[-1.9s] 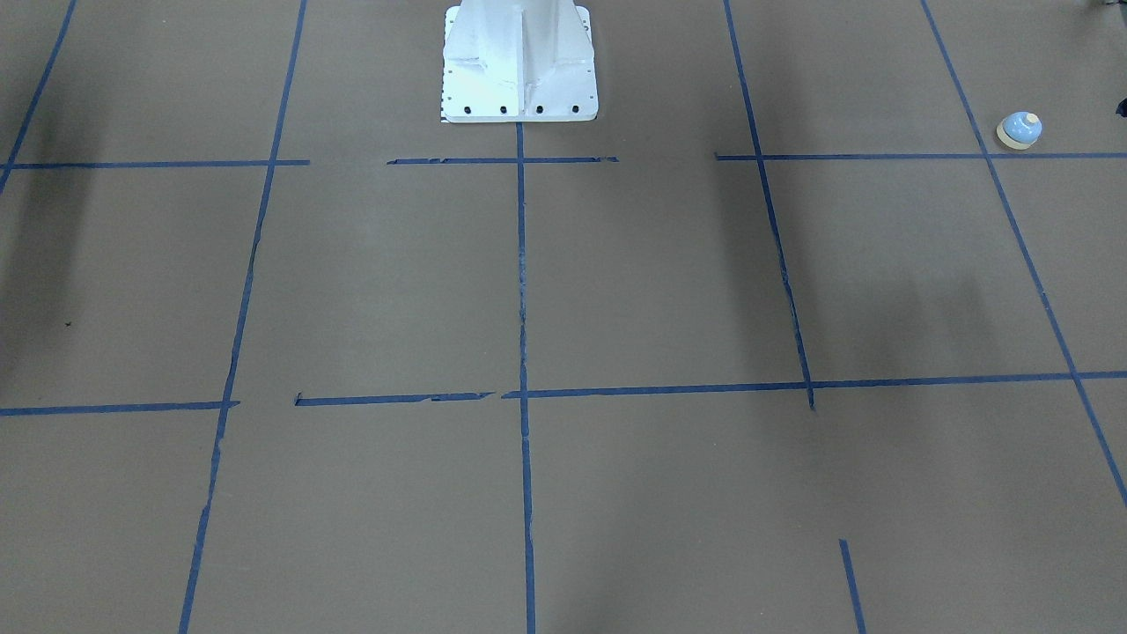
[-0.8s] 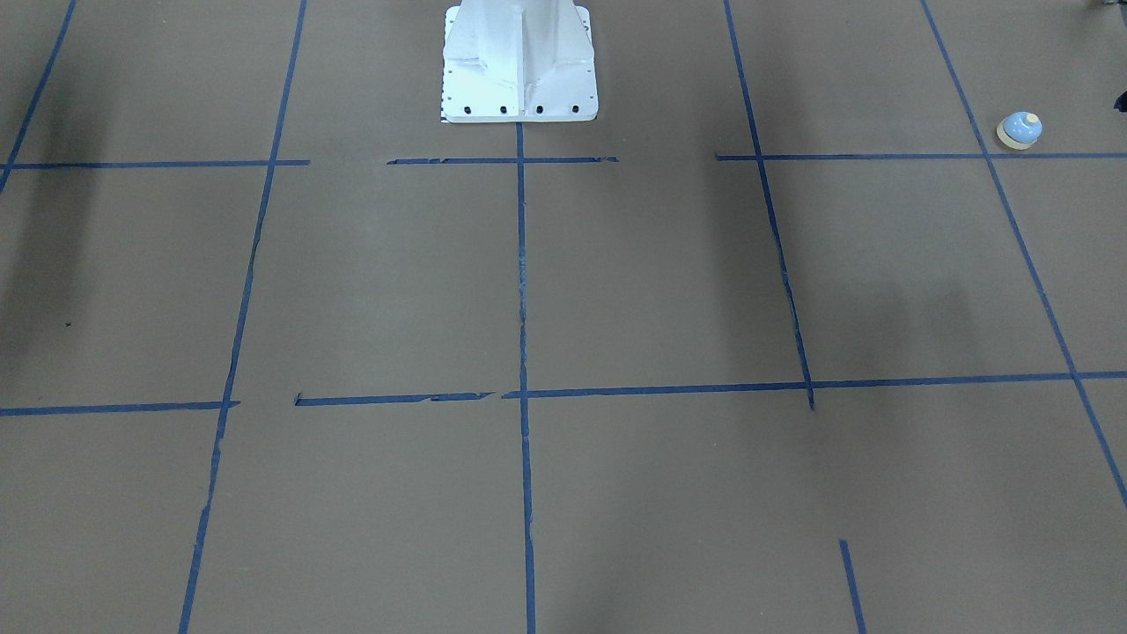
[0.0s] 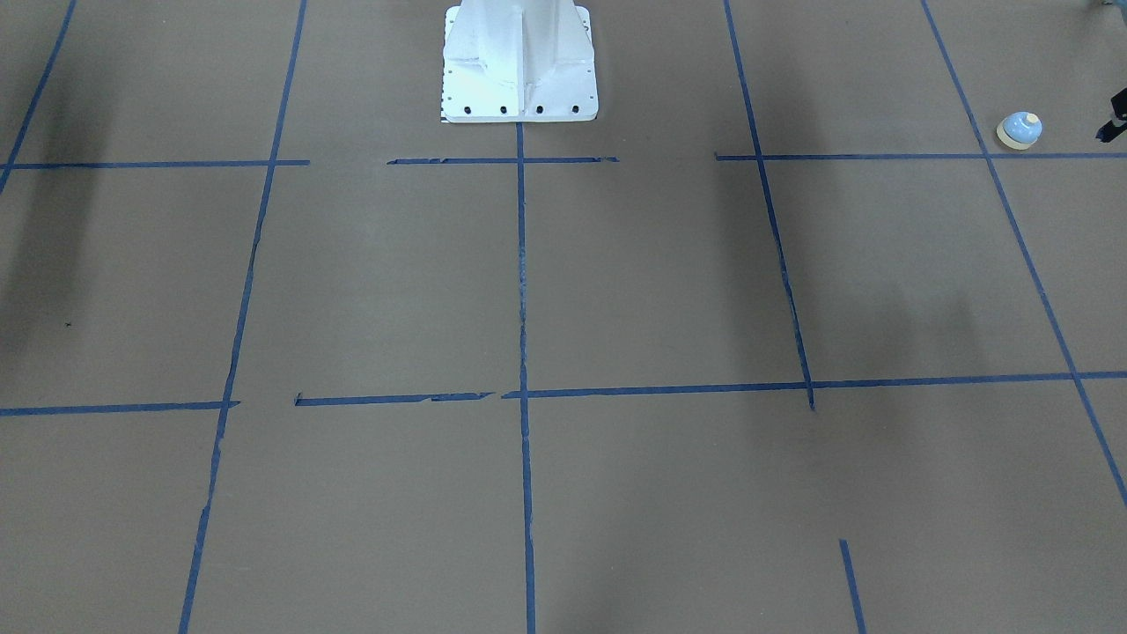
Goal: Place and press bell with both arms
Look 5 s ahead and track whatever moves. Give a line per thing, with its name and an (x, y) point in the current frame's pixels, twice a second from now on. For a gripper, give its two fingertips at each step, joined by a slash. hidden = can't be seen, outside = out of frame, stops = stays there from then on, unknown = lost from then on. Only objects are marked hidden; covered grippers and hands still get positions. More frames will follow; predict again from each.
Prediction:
light blue bell: (1018, 130) (1018, 130) (1018, 130) (1018, 130) (1018, 130) (1018, 130) (1018, 130) (1018, 130) (1008, 138) (991, 152) (903, 211)
robot's left gripper: outside/(1103, 139) (1115, 163)/(1056, 153) (1103, 154)/(1048, 146) (1071, 143)/(1021, 134) (1056, 132)/(1007, 122) (1049, 130)/(1001, 120) (1045, 133)/(997, 122) (1041, 138)/(995, 126) (1030, 141)/(997, 132) (1002, 162)/(969, 149) (925, 234)/(891, 221)

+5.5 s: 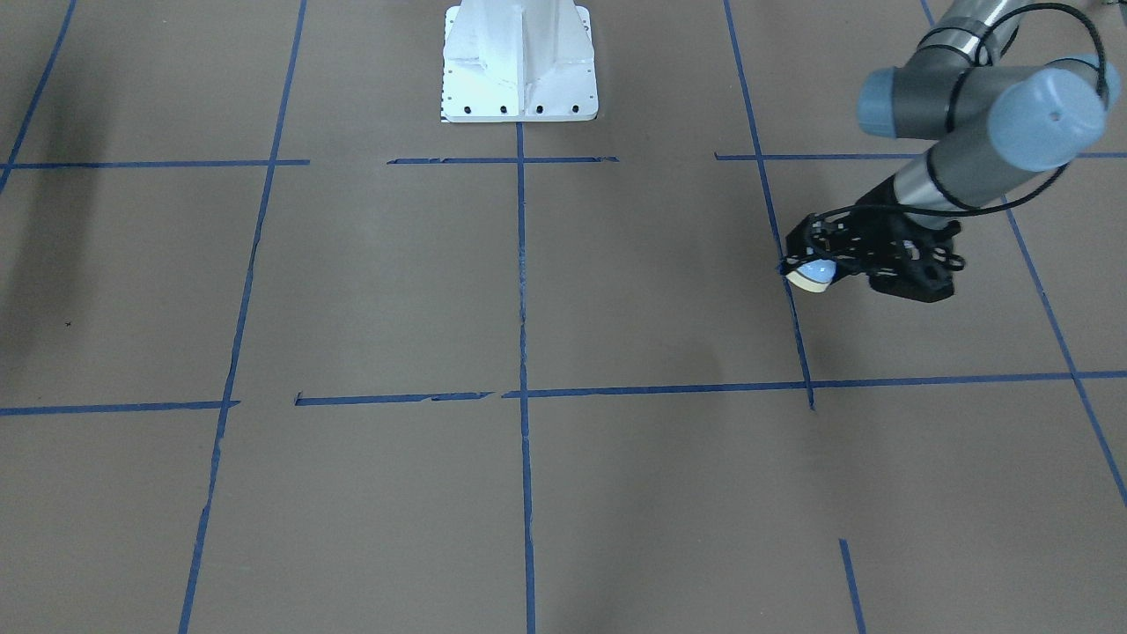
light blue bell: (812, 273) (581, 313) (531, 321) (523, 324) (520, 326) hidden hidden hidden (516, 324) stops
robot's left gripper: (773, 282)/(732, 275) (595, 314)/(550, 314) (552, 317)/(509, 317) (545, 322)/(502, 321) (550, 325)/(497, 324) (570, 348)/(506, 348) (670, 332)/(600, 329) (852, 283)/(783, 273) (982, 259)/(912, 248) (1023, 251)/(952, 242) (1028, 246)/(957, 238)
robot's right gripper: outside outside outside outside outside outside outside (191, 258)/(126, 268) (439, 271)/(385, 268) (494, 301)/(493, 301) (512, 307)/(512, 307)

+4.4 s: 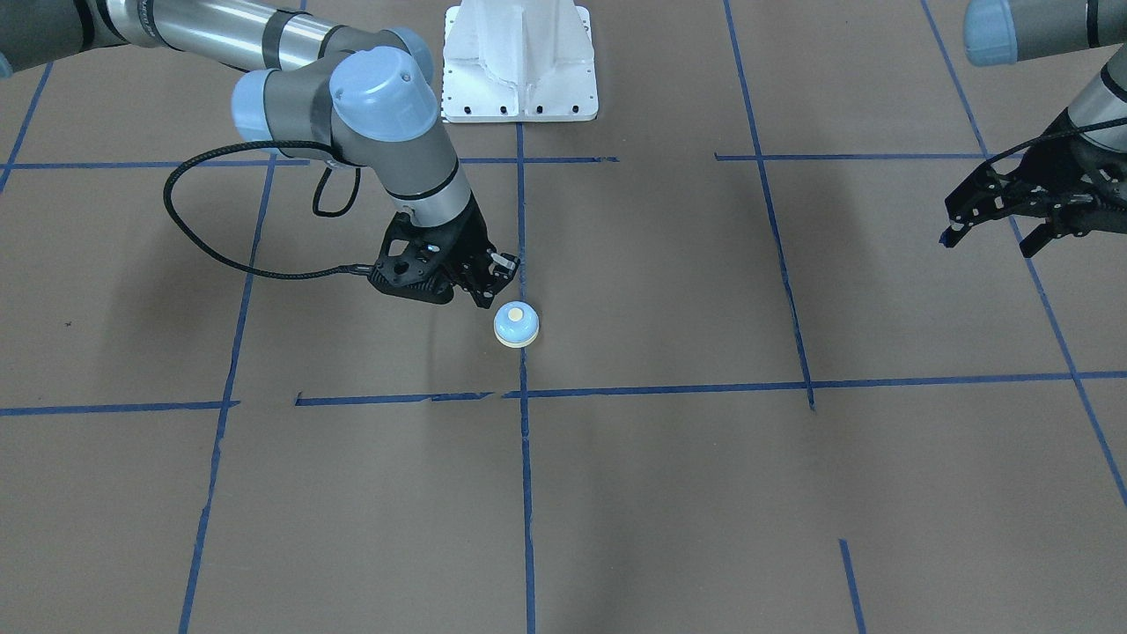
robot's left gripper: (1020, 253)/(948, 243) (1027, 247)/(957, 238) (1028, 246)/(957, 237) (1028, 246)/(957, 237) (1033, 245)/(963, 237) (1095, 246)/(1020, 233) outside/(1108, 204) outside outside outside outside
robot's right gripper: (491, 297)/(479, 294) (510, 307)/(510, 307) (513, 310)/(513, 310) (513, 309)/(513, 309) (392, 293)/(392, 293) (194, 275)/(151, 272) outside outside outside stops

